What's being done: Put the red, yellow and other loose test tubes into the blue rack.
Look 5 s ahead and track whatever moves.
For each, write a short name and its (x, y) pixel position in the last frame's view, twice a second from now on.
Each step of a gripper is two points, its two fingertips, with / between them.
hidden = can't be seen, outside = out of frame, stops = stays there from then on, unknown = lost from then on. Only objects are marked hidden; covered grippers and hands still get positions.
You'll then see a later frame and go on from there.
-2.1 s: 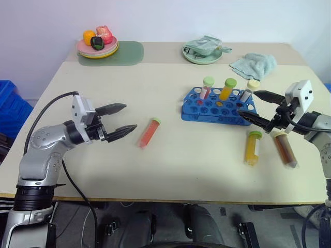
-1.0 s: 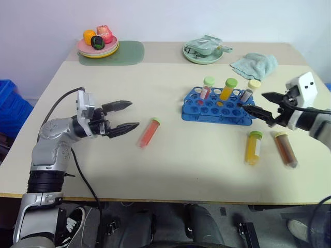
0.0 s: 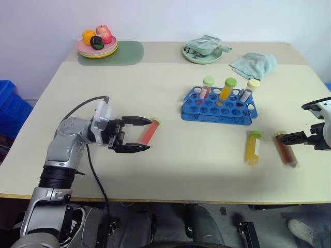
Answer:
brown test tube with cream cap: (285, 149) (285, 149) (285, 149) (285, 149) (285, 149) (285, 147) (290, 140) (283, 112) (268, 85) (259, 92) (253, 97)
left gripper: (152, 122)/(151, 147) (153, 126)/(152, 151) (153, 128)/(153, 154) (153, 128)/(154, 154) (153, 129)/(154, 155) (153, 129)/(153, 155) (151, 127)/(151, 153) (148, 119)/(150, 144) (146, 109)/(148, 133) stops
right gripper: (286, 138)/(279, 139) (283, 138)/(277, 144) (282, 139)/(276, 146) (278, 139)/(272, 146) (278, 140)/(273, 147) (279, 141)/(276, 146) (283, 136)/(280, 139) (278, 108)/(274, 109) (269, 82)/(260, 81) (261, 89)/(252, 88) (257, 93)/(247, 93)

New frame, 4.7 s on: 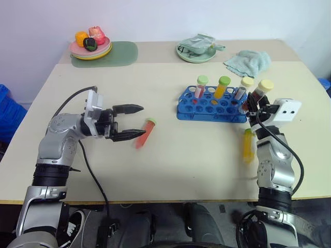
brown test tube with cream cap: (255, 97) (252, 97) (252, 96) (253, 96) (252, 99) (248, 105) stops
left gripper: (144, 108)/(146, 131) (144, 108)/(147, 132) (144, 109)/(147, 132) (144, 108)/(146, 132) (144, 108)/(147, 132) (144, 109)/(147, 132) (146, 109)/(149, 133) (148, 108)/(151, 132) (149, 112)/(152, 136) (149, 115)/(153, 139) (149, 116)/(152, 141)
right gripper: (259, 93)/(249, 93) (255, 93)/(245, 94) (255, 93)/(245, 93) (257, 92)/(246, 93) (255, 96)/(245, 96) (262, 95)/(244, 97) (282, 82)/(269, 82) (281, 104)/(273, 101) (262, 131)/(256, 128) (247, 135)/(241, 136) (249, 137)/(243, 139)

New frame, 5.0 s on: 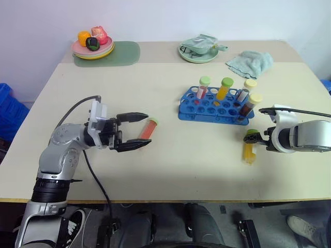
yellow test tube with green cap: (250, 146) (250, 146) (260, 149) (258, 149) (254, 149) (250, 148) (237, 97) (232, 86) (228, 91) (227, 94) (227, 96)
left gripper: (149, 116)/(152, 141) (148, 118)/(152, 142) (149, 119)/(153, 143) (149, 118)/(153, 143) (149, 118)/(153, 142) (149, 117)/(154, 142) (149, 109)/(153, 133) (147, 106)/(151, 130) stops
right gripper: (249, 137)/(243, 139) (252, 136)/(247, 141) (254, 138)/(246, 143) (252, 140)/(244, 144) (249, 142)/(243, 145) (246, 144)/(241, 146) (240, 91)/(229, 92) (237, 81)/(226, 81) (233, 87)/(222, 87) (233, 91)/(222, 91) (233, 93)/(222, 93)

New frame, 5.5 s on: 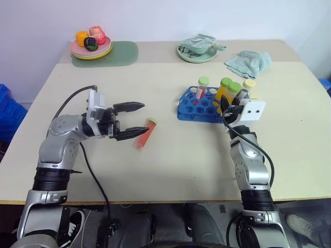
yellow test tube with green cap: (228, 99) (227, 102) (226, 105) stops
red test tube with green cap: (146, 134) (146, 134) (147, 134) (148, 133) (149, 133) (149, 133) (149, 133) (149, 133) (149, 133) (150, 132) (151, 117)
left gripper: (145, 105)/(149, 129) (141, 103)/(148, 125) (137, 100)/(146, 119) (137, 101)/(143, 111) (142, 107)/(146, 104) (141, 116)/(150, 117) (139, 126)/(153, 130) (138, 132)/(154, 138) (142, 133)/(153, 138) (146, 132)/(153, 135) (148, 119)/(153, 121)
right gripper: (233, 95)/(222, 96) (235, 84)/(222, 91) (237, 70)/(222, 86) (225, 79)/(214, 102) (208, 97)/(203, 126) (207, 98)/(201, 126) (206, 99)/(199, 126) (205, 100)/(198, 126) stops

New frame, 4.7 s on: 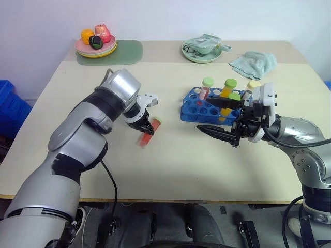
red test tube with green cap: (150, 132) (152, 106) (159, 78) (181, 82) (206, 90) (211, 94) (213, 95) (211, 96) (208, 98) (207, 106) (205, 105)
left gripper: (147, 132)/(153, 135) (149, 111)/(154, 111) (157, 79)/(165, 86) (178, 82)/(186, 89) (203, 90)/(210, 97) (208, 94)/(215, 101) (209, 96)/(216, 103) (208, 97)/(214, 104) (205, 98)/(212, 105) (201, 94)/(219, 113) (185, 86)/(202, 108)
right gripper: (204, 100)/(196, 126) (208, 100)/(197, 125) (217, 96)/(202, 118) (237, 100)/(218, 119) (256, 106)/(234, 123) (256, 106)/(233, 123) (256, 107)/(232, 123) (256, 107)/(232, 122) (257, 106)/(232, 122) (255, 102)/(231, 119) (250, 97)/(227, 114)

